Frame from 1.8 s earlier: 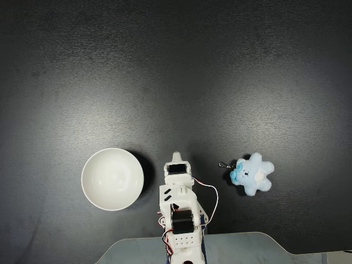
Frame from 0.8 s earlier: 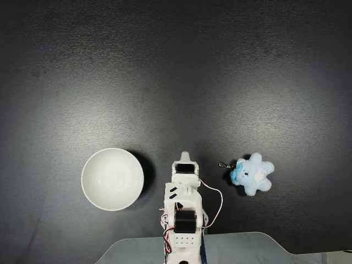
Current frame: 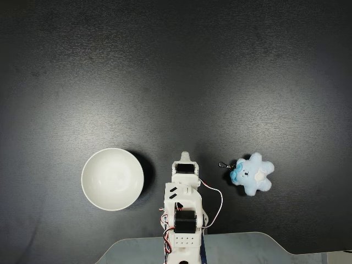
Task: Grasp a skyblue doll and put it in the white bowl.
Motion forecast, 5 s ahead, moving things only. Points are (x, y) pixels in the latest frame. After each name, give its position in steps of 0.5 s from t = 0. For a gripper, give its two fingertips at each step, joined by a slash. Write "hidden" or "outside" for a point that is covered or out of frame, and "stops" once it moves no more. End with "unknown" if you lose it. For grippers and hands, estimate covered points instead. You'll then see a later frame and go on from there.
white robot gripper: (185, 152)/(185, 154) (185, 152)/(185, 154) (185, 150)/(185, 152) (190, 145)/(190, 146) (215, 157)/(214, 158) (240, 168)/(239, 170) (261, 179)/(259, 181) (267, 191)/(266, 193) (269, 196)/(268, 199) (265, 193)/(264, 196) (261, 192)/(263, 195)

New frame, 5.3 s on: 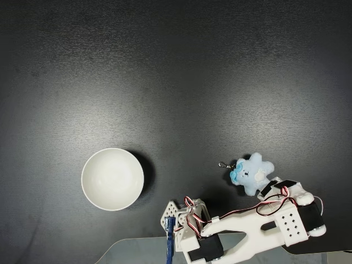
sky-blue plush doll: (252, 174) (252, 174) (252, 174) (252, 174) (250, 173) (247, 171) (245, 169) (245, 169) (244, 173) (244, 176) (243, 180)
white robot gripper: (261, 193)/(265, 197) (256, 180)/(264, 196) (251, 168)/(264, 194) (245, 156)/(264, 193) (245, 156)/(263, 191) (244, 156)/(261, 190) (242, 155)/(259, 187) (236, 149)/(255, 182) (242, 155)/(255, 182) (248, 162)/(255, 182) (250, 164)/(255, 182)

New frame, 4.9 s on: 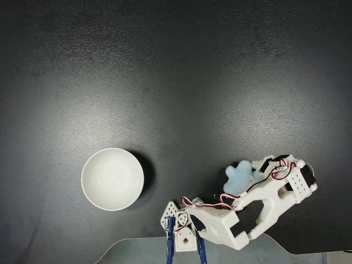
sky-blue plush doll: (243, 179) (243, 180) (243, 180) (242, 180) (242, 179) (242, 178) (246, 181) (262, 175) (265, 155) (172, 131) (143, 154)
white robot gripper: (252, 167)/(255, 182) (238, 153)/(255, 182) (243, 160)/(260, 193) (235, 165)/(255, 196) (227, 167)/(249, 195) (229, 165)/(249, 193) (239, 176)/(250, 192) (258, 174)/(265, 184) (265, 154)/(267, 164) (169, 130)/(178, 137) (139, 155)/(150, 158)

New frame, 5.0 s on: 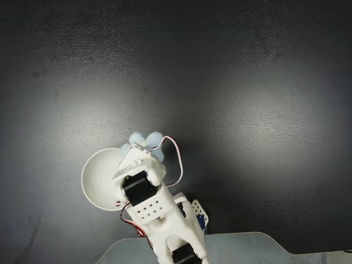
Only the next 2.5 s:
sky-blue plush doll: (143, 154) (127, 166) (112, 177) (106, 182) (116, 172) (113, 172)
white robot gripper: (139, 155)/(150, 158) (124, 167)/(134, 169) (108, 180)/(119, 180) (102, 185)/(113, 184) (69, 178)/(113, 184) (50, 161)/(106, 173)

